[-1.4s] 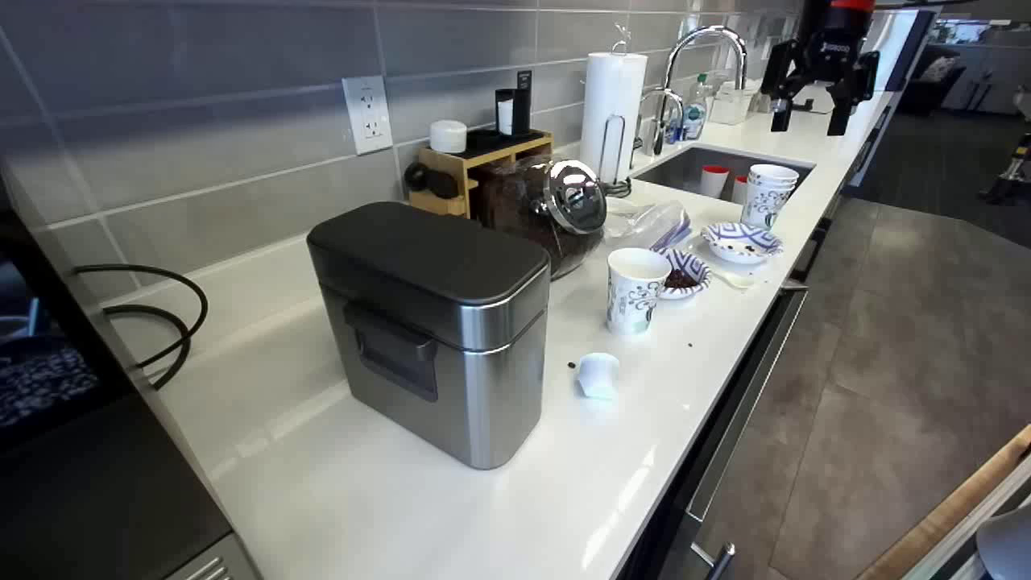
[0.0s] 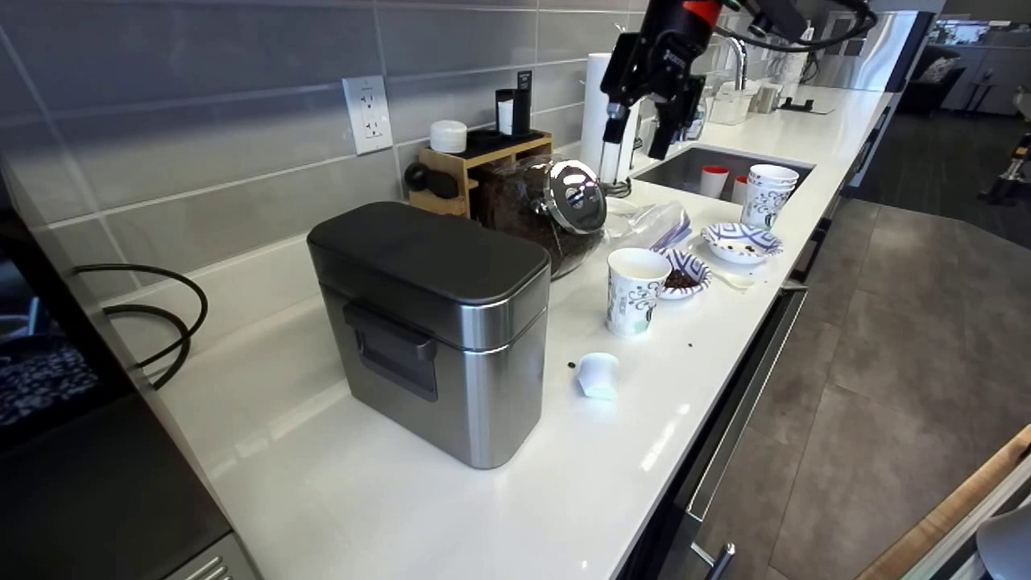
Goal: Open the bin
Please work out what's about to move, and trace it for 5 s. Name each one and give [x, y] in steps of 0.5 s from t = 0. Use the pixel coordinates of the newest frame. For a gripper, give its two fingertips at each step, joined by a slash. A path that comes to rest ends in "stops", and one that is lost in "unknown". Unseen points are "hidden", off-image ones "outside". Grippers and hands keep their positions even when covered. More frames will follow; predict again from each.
dark grey bin lid: [427, 251] [427, 251] [427, 251] [427, 251] [427, 251] [427, 251] [427, 251] [427, 251] [427, 248] [425, 241] [422, 229]
gripper: [658, 158]/[617, 145] [606, 173]/[573, 156] [598, 169]/[565, 151] [543, 169]/[512, 138] [509, 197]/[481, 161] [477, 215]/[448, 171] [462, 226]/[432, 180] [458, 226]/[428, 176] [458, 220]/[429, 168] [457, 205]/[430, 144] [447, 185]/[414, 115]

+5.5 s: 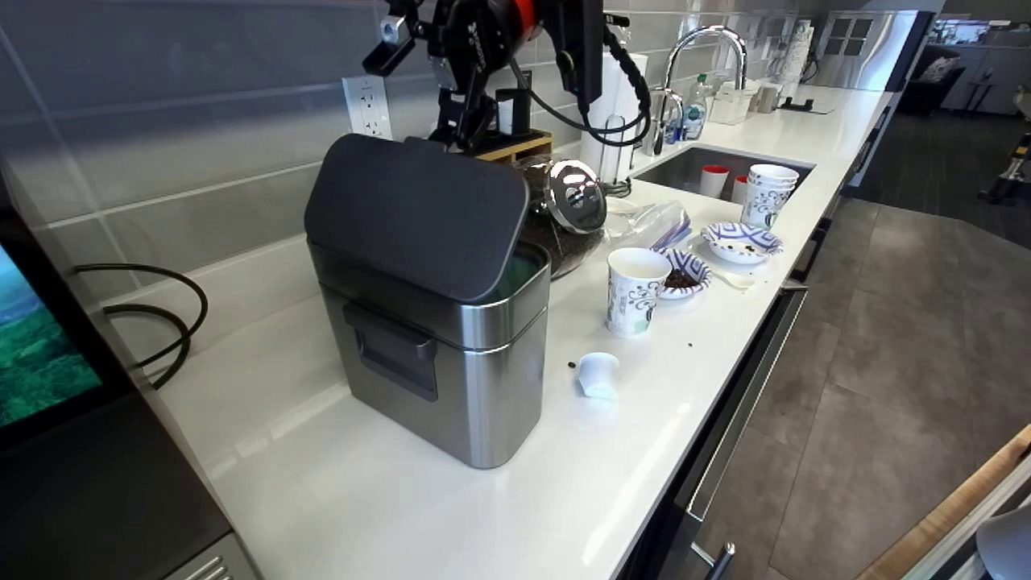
dark grey bin lid: [416, 217] [408, 211] [400, 210] [389, 209] [388, 209] [370, 214] [359, 219] stops
gripper: [424, 164]/[379, 81] [408, 152]/[349, 65] [390, 161]/[319, 77] [370, 150]/[288, 60] [370, 149]/[284, 61] [356, 165]/[261, 75] [345, 156]/[243, 61] [368, 156]/[269, 65] [426, 160]/[337, 75] [488, 190]/[402, 109] [580, 206]/[524, 155]

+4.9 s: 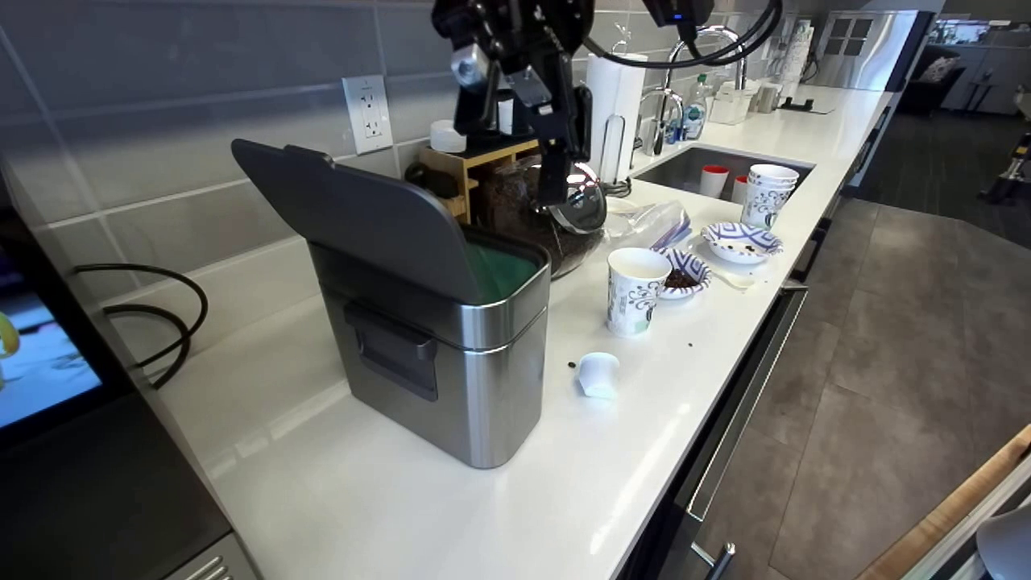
gripper: [551, 204]/[481, 138] [644, 208]/[623, 194] [674, 225]/[678, 248] [675, 267]/[684, 306] [675, 271]/[685, 310] [646, 294]/[652, 336] [630, 328]/[638, 373] [616, 347]/[622, 393] [609, 357]/[614, 398] [611, 375]/[613, 389] [610, 370]/[612, 385]

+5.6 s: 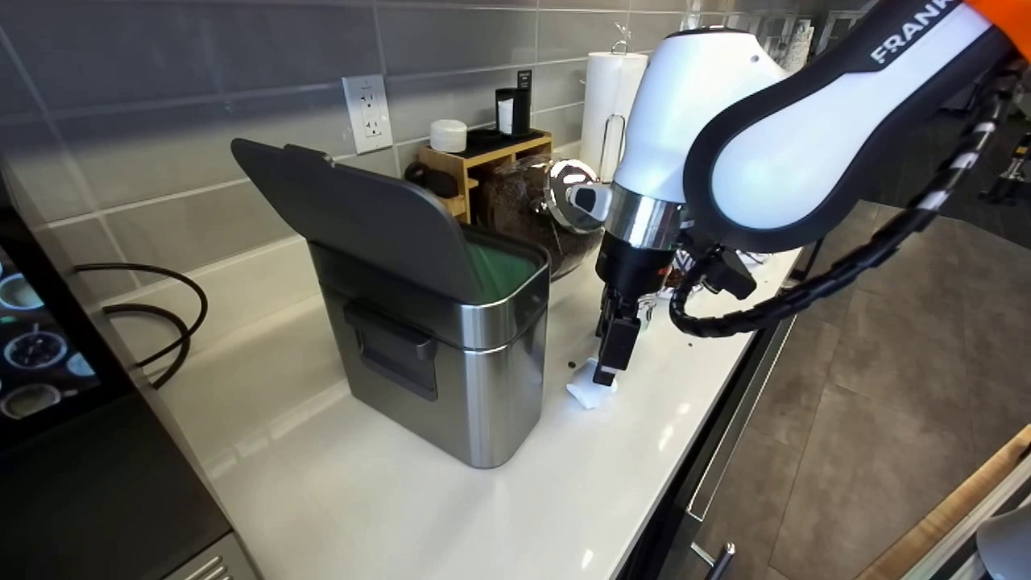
small white plastic coffee pod: [591, 385] [588, 384] [591, 385] [586, 383] [583, 379] [601, 369] [628, 315] [610, 234] [533, 188] [483, 195] [462, 224]
gripper: [601, 338]/[601, 381] [599, 344]/[589, 388] [598, 355]/[583, 399] [592, 375]/[581, 402] [589, 378]/[583, 394] [608, 370]/[603, 382] [642, 319]/[642, 329] [619, 239]/[622, 247] [538, 188]/[541, 195] [487, 195]/[491, 201] [462, 199]/[470, 213]

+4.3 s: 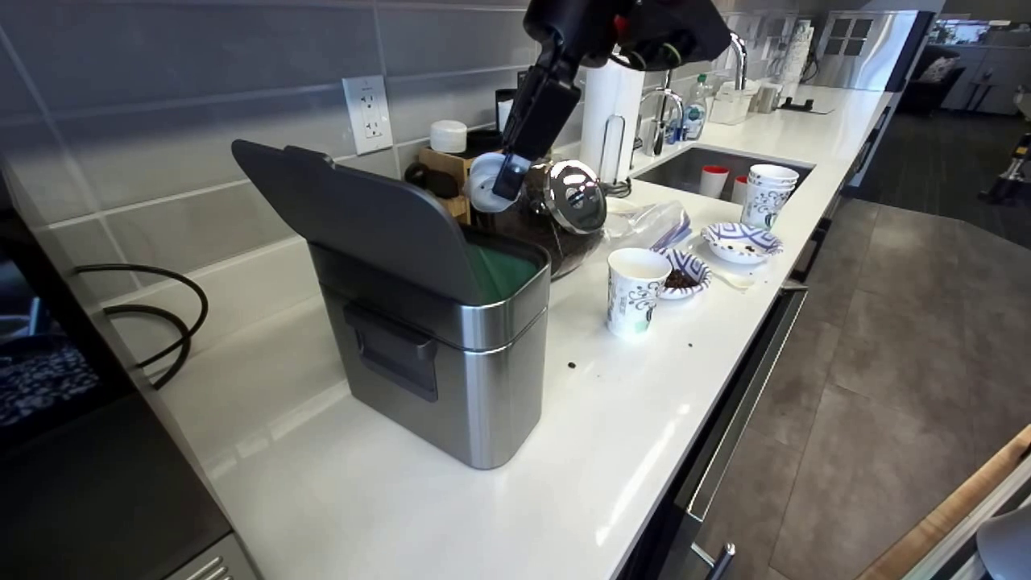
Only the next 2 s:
small white plastic coffee pod: [493, 182] [464, 221] hidden hidden hidden
gripper: [500, 190]/[504, 196] [468, 202]/[473, 211] [459, 188]/[472, 207] [480, 188]/[493, 203] [562, 192]/[563, 198]

